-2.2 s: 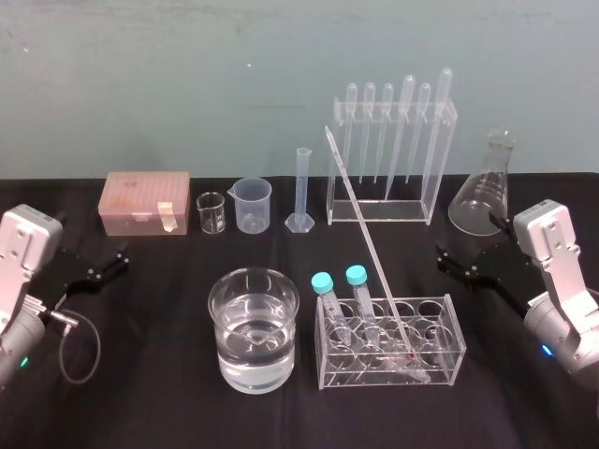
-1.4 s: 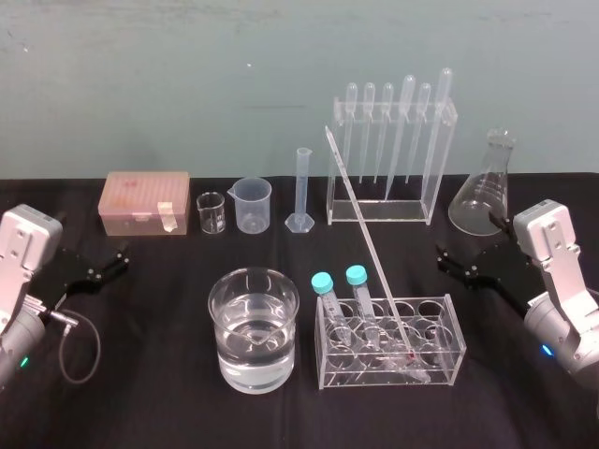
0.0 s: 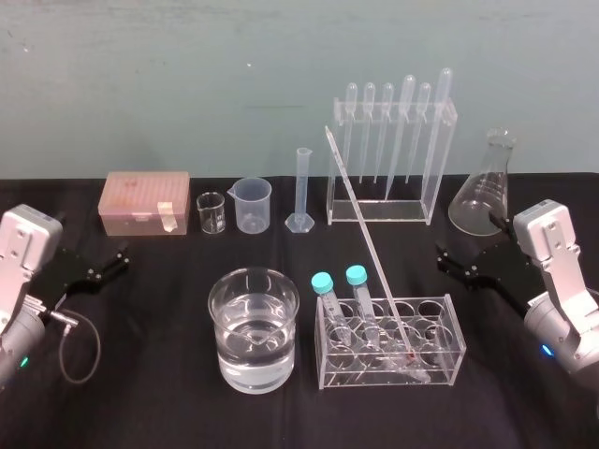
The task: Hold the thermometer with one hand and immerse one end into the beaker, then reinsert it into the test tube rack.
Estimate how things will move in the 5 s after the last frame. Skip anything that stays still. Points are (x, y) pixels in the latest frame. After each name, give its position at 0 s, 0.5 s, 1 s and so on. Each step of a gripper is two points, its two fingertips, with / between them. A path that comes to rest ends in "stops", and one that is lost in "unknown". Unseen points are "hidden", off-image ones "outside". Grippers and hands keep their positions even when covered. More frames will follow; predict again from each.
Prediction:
glass thermometer with red bulb: (370, 242) (370, 242) (370, 242) (370, 242) (370, 242) (370, 242) (370, 242) (371, 239) (386, 208) (355, 161) (311, 111)
robot's right gripper: (430, 239)/(480, 212) (432, 199)/(478, 177) (364, 205)/(398, 178) (311, 199)/(347, 170) (300, 195)/(338, 166) (304, 191)/(333, 170) (315, 184)/(326, 177) (321, 182)/(324, 180) (344, 145)/(347, 142) (379, 105)/(382, 102) outside

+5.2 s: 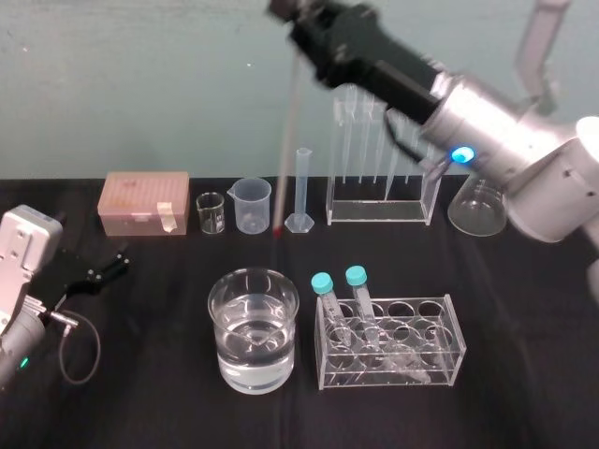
glass thermometer with red bulb: (294, 91) (237, 188) (240, 225) (242, 247) (240, 248) (240, 251) (242, 252) stops
robot's right gripper: outside (189, 131)/(192, 127) (195, 186)/(197, 182) (195, 191)/(197, 187) (193, 190)/(195, 186) (193, 194)/(195, 190) (195, 195)/(197, 191) (194, 196)/(196, 192) (193, 197)/(195, 194) stops

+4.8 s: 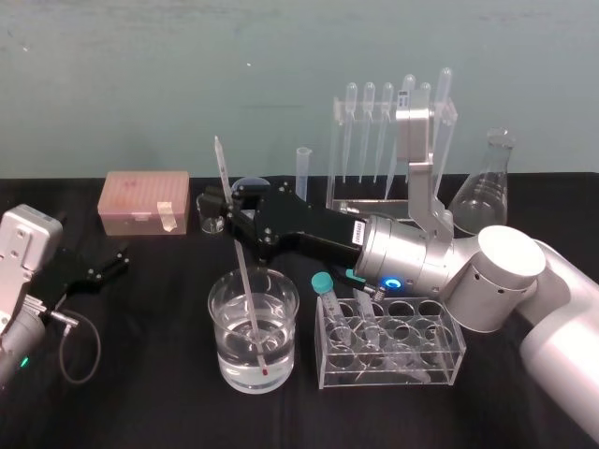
glass thermometer with red bulb: (241, 255) (241, 256) (241, 258) (242, 259) (243, 258) (242, 258) (243, 257) (243, 256) (244, 255) (244, 254) (281, 174)
robot's right gripper: (193, 200)/(195, 197) (193, 202)/(195, 198) (193, 203)/(195, 199) (193, 204)/(195, 200) (195, 204)/(196, 200) (195, 203)/(196, 199) (195, 202)/(197, 198) (196, 202)/(198, 198) (196, 202)/(198, 198) (196, 202)/(198, 198) (193, 140)/(195, 136)

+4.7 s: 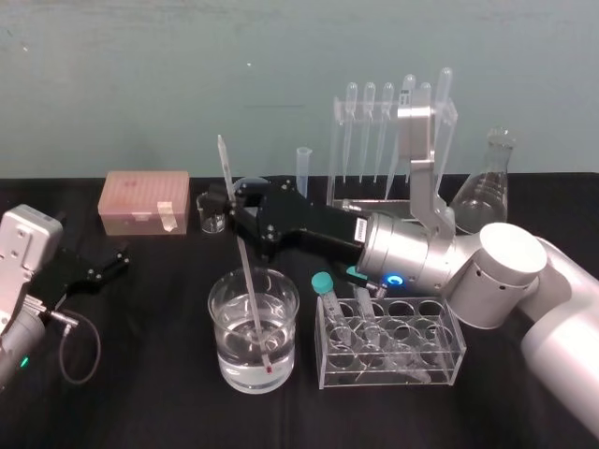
glass thermometer with red bulb: (244, 254) (306, 121) (401, 65) (434, 147) (426, 181) (405, 204) (397, 229) (391, 242) (370, 247) stops
robot's right gripper: (196, 199)/(198, 195) (219, 24)/(220, 20) outside (410, 77)/(413, 75) (399, 118)/(401, 116) (373, 149)/(376, 146) (363, 172)/(365, 169) (360, 181)/(362, 179) (353, 185)/(363, 174) (344, 191)/(369, 165) (432, 194)/(481, 177)

